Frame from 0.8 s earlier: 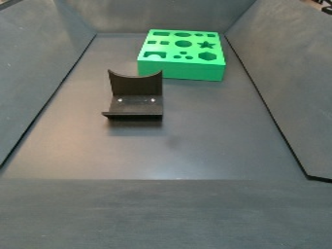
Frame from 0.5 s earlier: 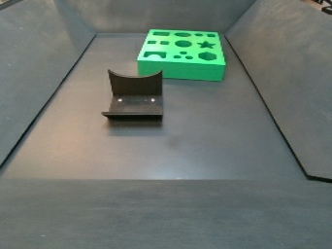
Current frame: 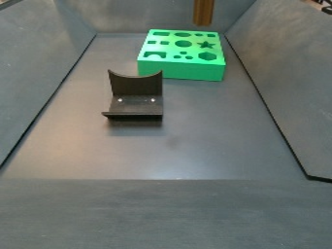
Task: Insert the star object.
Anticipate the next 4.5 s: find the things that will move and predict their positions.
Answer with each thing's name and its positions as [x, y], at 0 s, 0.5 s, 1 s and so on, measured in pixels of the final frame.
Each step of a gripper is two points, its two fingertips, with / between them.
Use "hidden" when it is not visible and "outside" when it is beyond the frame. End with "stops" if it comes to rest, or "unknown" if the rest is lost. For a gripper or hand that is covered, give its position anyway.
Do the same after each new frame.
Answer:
brown star peg: [204, 6] [205, 14] [206, 22] [207, 28] [206, 30] [206, 32] [204, 36] [204, 38] [202, 39] [200, 40]
robot gripper: outside outside outside [200, 23]/[217, 23] [199, 26]/[216, 26] [198, 29]/[215, 29] [197, 32]/[213, 32] [198, 33]/[214, 33] [196, 34]/[211, 34] [193, 36]/[209, 36]

